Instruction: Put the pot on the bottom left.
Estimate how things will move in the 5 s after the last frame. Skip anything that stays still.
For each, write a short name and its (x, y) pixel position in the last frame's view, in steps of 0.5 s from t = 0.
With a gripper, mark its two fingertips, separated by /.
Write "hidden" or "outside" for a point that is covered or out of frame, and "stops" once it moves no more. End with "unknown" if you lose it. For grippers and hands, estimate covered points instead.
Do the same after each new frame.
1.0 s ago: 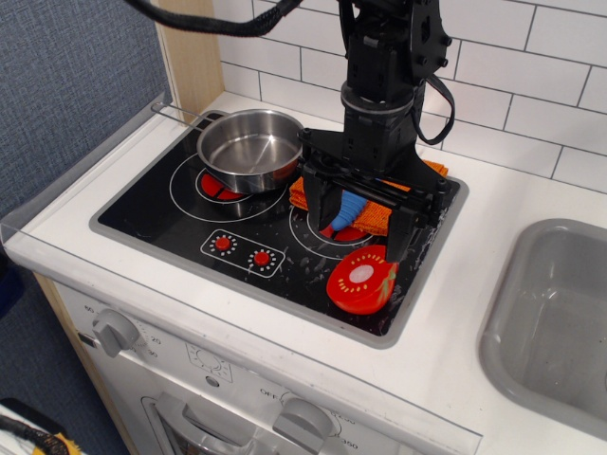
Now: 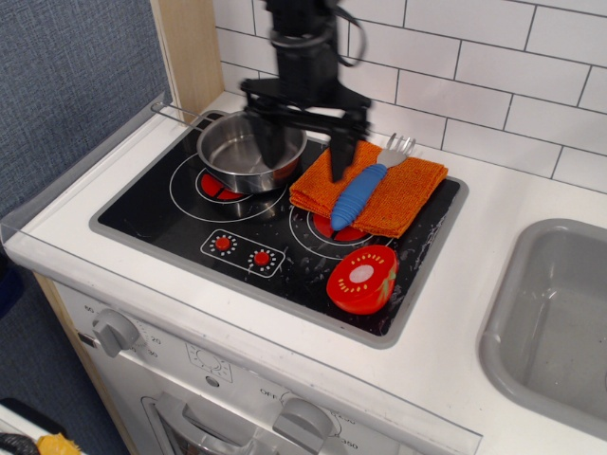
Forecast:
small steel pot: (250, 151) (250, 151) (250, 151) (233, 157) (203, 169) (173, 180) (160, 197) (152, 207) (144, 216) (133, 218) (103, 219)
black robot gripper: (271, 167)/(338, 180) (263, 162)/(321, 176) (271, 166)/(312, 179) (260, 170)/(284, 181) (233, 176)/(254, 187) (206, 182)/(223, 192) (191, 205)/(206, 215) (184, 224)/(197, 234) (174, 239)/(188, 249) (158, 243)/(177, 256) (111, 250)/(152, 272)

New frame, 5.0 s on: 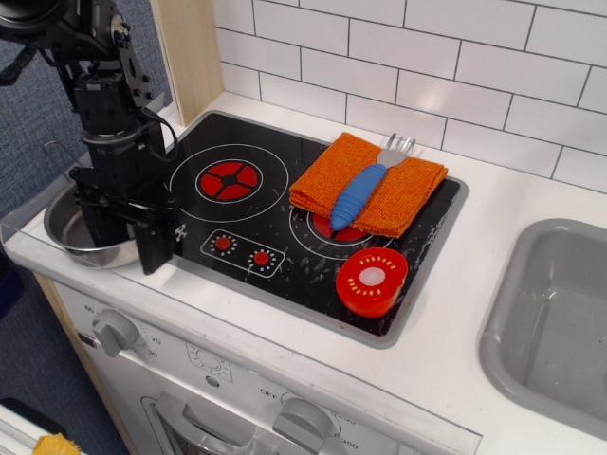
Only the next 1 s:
black robot gripper: (111, 250)/(152, 272) (128, 221)/(177, 250) (130, 213)/(182, 244)

